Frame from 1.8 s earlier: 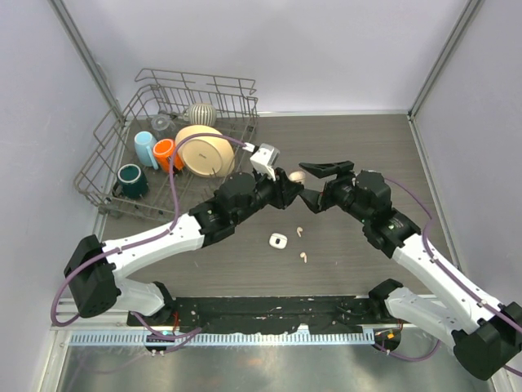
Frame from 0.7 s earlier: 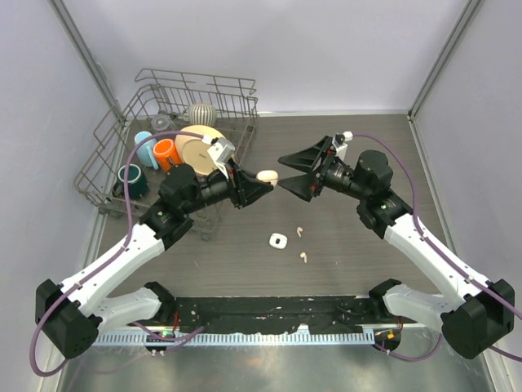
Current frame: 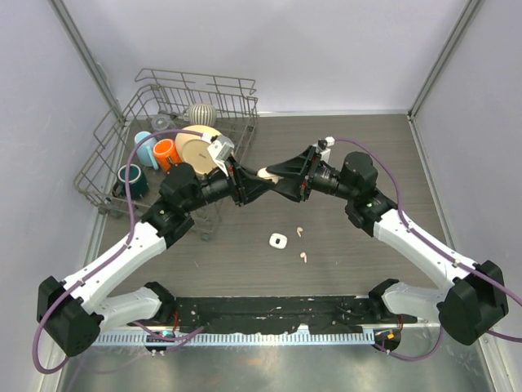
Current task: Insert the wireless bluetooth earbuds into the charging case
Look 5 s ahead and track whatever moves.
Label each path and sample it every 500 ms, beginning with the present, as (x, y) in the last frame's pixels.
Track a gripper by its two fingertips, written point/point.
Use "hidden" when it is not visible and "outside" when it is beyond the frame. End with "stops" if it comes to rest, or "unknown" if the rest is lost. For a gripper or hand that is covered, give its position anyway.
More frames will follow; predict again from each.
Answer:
beige charging case: (267, 175) (267, 177) (266, 178) (266, 179) (266, 178) (267, 177) (266, 179) (263, 186) (259, 192) (255, 197) (256, 201)
robot's left gripper: (270, 179)/(274, 183) (270, 181)/(274, 186) (270, 181)/(273, 186) (268, 179)/(273, 189) (269, 177)/(274, 187) (272, 178)/(275, 184) (272, 178)/(275, 184) (268, 190)/(270, 197) (261, 195)/(263, 204) stops
robot's right gripper: (267, 172)/(267, 184) (267, 173)/(266, 186) (267, 174)/(266, 187) (267, 173)/(266, 187) (267, 173)/(265, 186) (268, 173)/(265, 186) (267, 173)/(265, 187) (263, 182)/(265, 197) (271, 181)/(277, 190) (276, 196)/(285, 196) (268, 201)/(279, 203)

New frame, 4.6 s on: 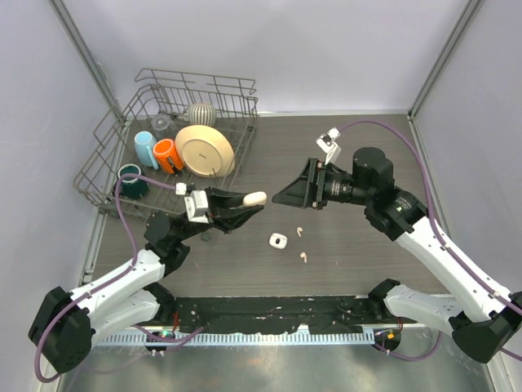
robot's left gripper: (259, 196)/(262, 205) (261, 198)/(264, 206) (260, 196)/(262, 204) (264, 205)/(265, 214) (258, 206)/(260, 215) stops
robot's right gripper: (273, 199)/(283, 200) (267, 201)/(278, 202) (263, 197)/(272, 202) (260, 187)/(269, 195) (293, 177)/(307, 188) (310, 227)/(323, 232) (302, 251)/(315, 251) (305, 255)/(316, 254) (300, 252)/(311, 251) (299, 255)/(310, 253) (300, 254)/(307, 253)

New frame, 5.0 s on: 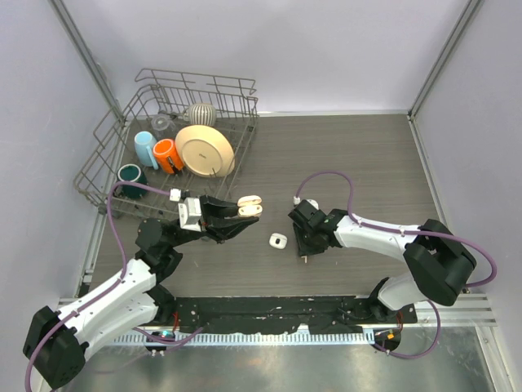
robot's right gripper: (301, 254)/(307, 253) (302, 251)/(309, 251) (300, 250)/(311, 249) (301, 252)/(310, 250) (303, 251)/(309, 250) (303, 251)/(309, 250) (301, 251)/(310, 250) (301, 242)/(318, 242) (297, 225)/(320, 226) (301, 228)/(328, 231) (307, 247)/(325, 249)

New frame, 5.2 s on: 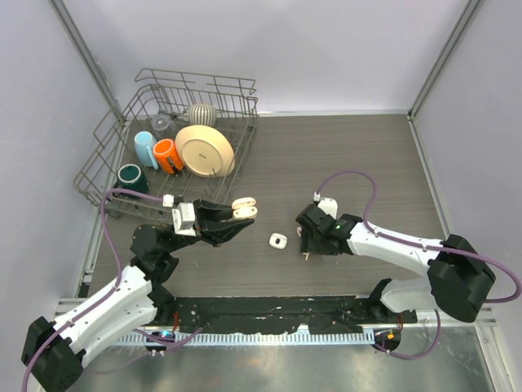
beige wireless earbud: (306, 254) (307, 255) (307, 256) (309, 256) (309, 255) (308, 238) hidden hidden hidden hidden hidden
robot's right gripper: (305, 248)/(322, 249) (303, 251)/(317, 251) (304, 250)/(314, 250) (306, 250)/(312, 251) (307, 249)/(312, 250) (306, 221)/(311, 222) (289, 175)/(296, 174) (263, 182)/(269, 179) (254, 187)/(260, 184) (252, 193)/(258, 189) (252, 195)/(258, 191)

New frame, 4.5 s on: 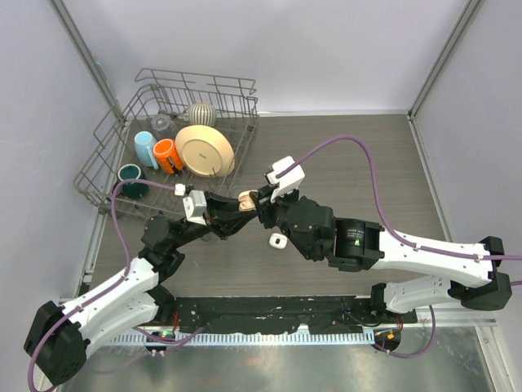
robot's right gripper: (252, 192)/(258, 189) (252, 195)/(258, 191) (253, 195)/(259, 191) (256, 193)/(262, 189) (252, 196)/(258, 192) (251, 198)/(257, 194) (251, 199)/(257, 195) (251, 197)/(257, 193) (248, 199)/(254, 195) (248, 200)/(254, 196) (247, 204)/(252, 199)

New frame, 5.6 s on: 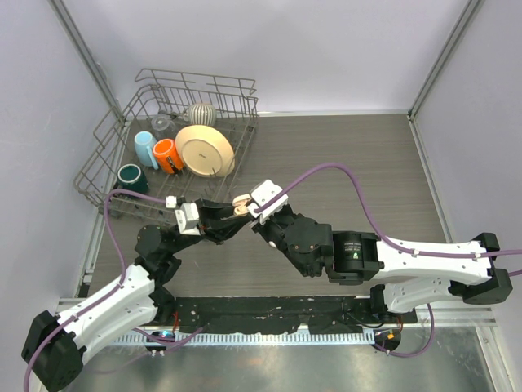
robot's left gripper: (250, 205)/(253, 214) (251, 206)/(254, 215) (251, 207)/(254, 215) (251, 206)/(254, 215) (249, 202)/(252, 211) (244, 203)/(247, 212) (239, 206)/(242, 215) (241, 206)/(244, 215) (244, 206)/(247, 214) stops
robot's right gripper: (249, 201)/(255, 197) (248, 201)/(254, 197) (250, 202)/(256, 198) (249, 209)/(254, 204) (259, 203)/(290, 181) (314, 157)/(339, 163) (300, 217)/(318, 221) (297, 223)/(310, 226) (294, 225)/(306, 226) stops

